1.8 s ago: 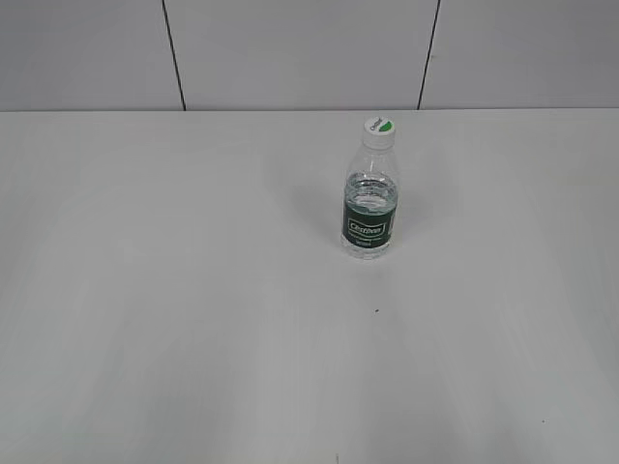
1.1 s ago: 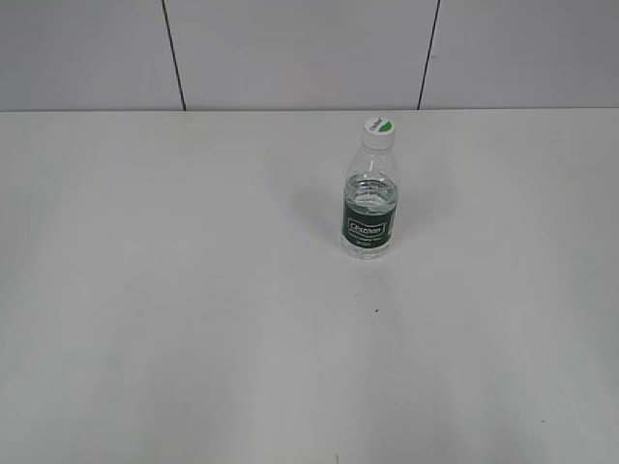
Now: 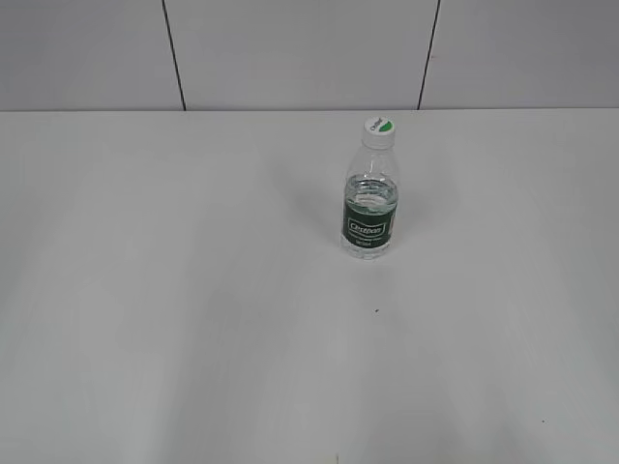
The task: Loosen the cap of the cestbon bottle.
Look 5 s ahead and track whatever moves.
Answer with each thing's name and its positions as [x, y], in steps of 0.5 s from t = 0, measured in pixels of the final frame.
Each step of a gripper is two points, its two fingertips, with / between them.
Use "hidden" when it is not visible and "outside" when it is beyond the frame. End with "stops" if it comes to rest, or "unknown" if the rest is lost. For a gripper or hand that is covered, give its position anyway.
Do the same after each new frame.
robot's left gripper: outside outside outside/[19, 57] [129, 119]/[146, 126] [215, 154]/[224, 165] [215, 153]/[225, 166] [229, 159]/[252, 187] [299, 181]/[315, 211] [356, 200]/[369, 234] [380, 205]/[393, 239] [386, 197]/[399, 231]

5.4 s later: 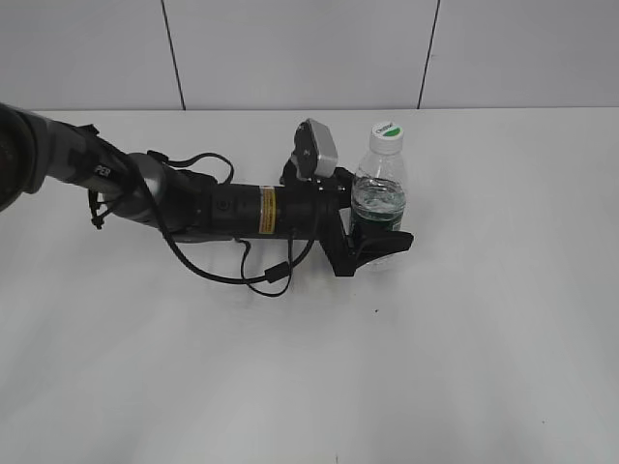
clear water bottle with green label: [378, 204] [379, 204] [381, 208] [380, 217] [355, 201] [328, 203] stops
white and green bottle cap: [387, 136] [387, 137] [389, 141] [390, 148] [363, 129] [333, 131] stops
robot's left gripper: [400, 205]/[413, 238] [399, 204]/[412, 232] [401, 207]/[412, 230] [410, 219]/[417, 245] [377, 201]/[382, 225] [353, 205]/[355, 228] stops
robot's right gripper: outside outside outside outside outside outside [508, 152]/[550, 161] [402, 89]/[440, 100] [314, 80]/[351, 85] [312, 120]/[348, 121] [303, 136]/[339, 134]

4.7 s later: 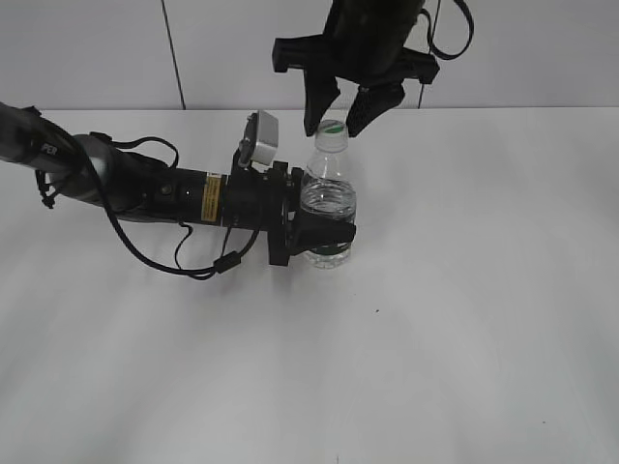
robot's right gripper: [310, 131]/[346, 132] [306, 136]/[339, 134] [313, 136]/[339, 132] [318, 142]/[332, 126] [324, 145]/[326, 124] [331, 145]/[326, 123] [333, 145]/[327, 123] [335, 149]/[329, 116] [318, 129]/[331, 100] [303, 113]/[344, 109] [305, 109]/[349, 112]

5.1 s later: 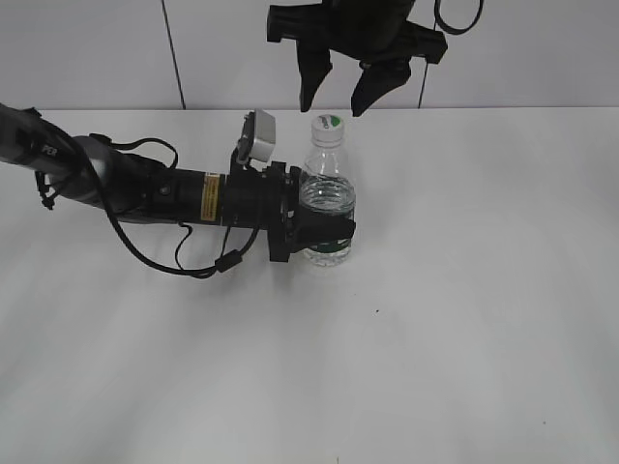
robot's right gripper: [305, 109]/[349, 112] [304, 126]/[347, 128] [307, 133]/[349, 134] [318, 132]/[346, 132] [319, 136]/[340, 126] [325, 141]/[333, 121] [331, 143]/[327, 120] [326, 144]/[321, 122] [322, 150]/[316, 123] [318, 157]/[314, 117] [304, 115]/[334, 85]

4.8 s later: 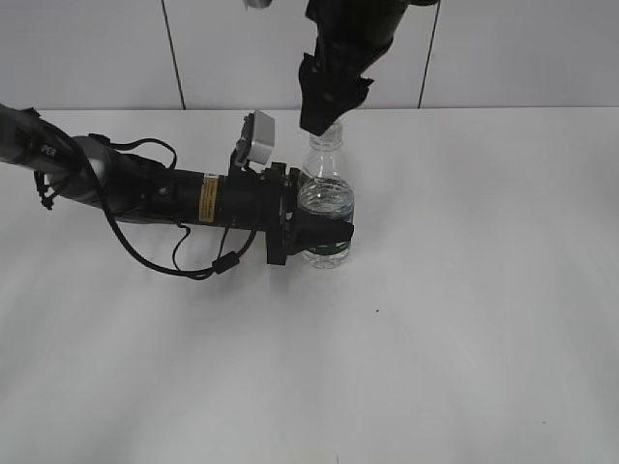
white and green bottle cap: [326, 130] [326, 129] [326, 128] [326, 128] [327, 128] [328, 128] [327, 128] [328, 127] [330, 125] [346, 111] [415, 130]
robot's right gripper: [312, 130]/[323, 91] [292, 101]/[345, 96] [293, 108]/[349, 115] [300, 132]/[353, 135] [312, 133]/[341, 135] [317, 136]/[342, 128] [322, 139]/[335, 122] [328, 140]/[332, 119] [331, 138]/[332, 116] [336, 119]/[338, 97] [366, 95]/[381, 78]

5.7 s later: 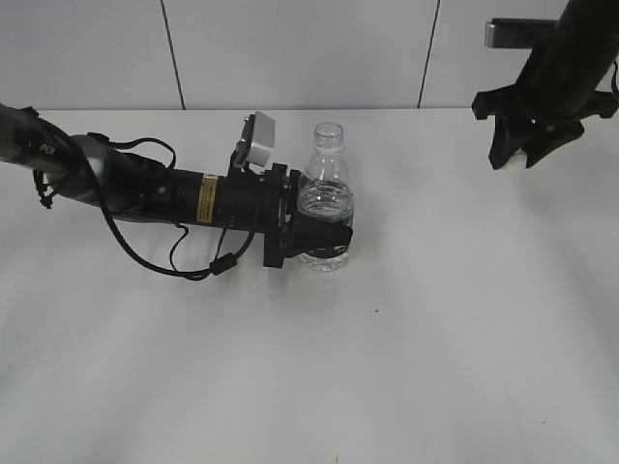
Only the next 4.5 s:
white and green bottle cap: [516, 159] [512, 202] [511, 214] [505, 214] [499, 214] [497, 216] [494, 217] stops
robot's left gripper: [351, 212]/[354, 235] [351, 212]/[354, 235] [351, 212]/[353, 235] [351, 212]/[354, 235] [351, 212]/[354, 235] [351, 212]/[354, 235] [351, 212]/[354, 235] [351, 211]/[354, 234] [352, 196]/[356, 226] [355, 161]/[360, 191]
robot's right gripper: [492, 164]/[515, 162] [495, 206]/[519, 204] [496, 222]/[520, 220] [492, 220]/[515, 219] [487, 219]/[509, 218] [479, 221]/[508, 221] [471, 193]/[510, 193] [473, 151]/[513, 151] stops

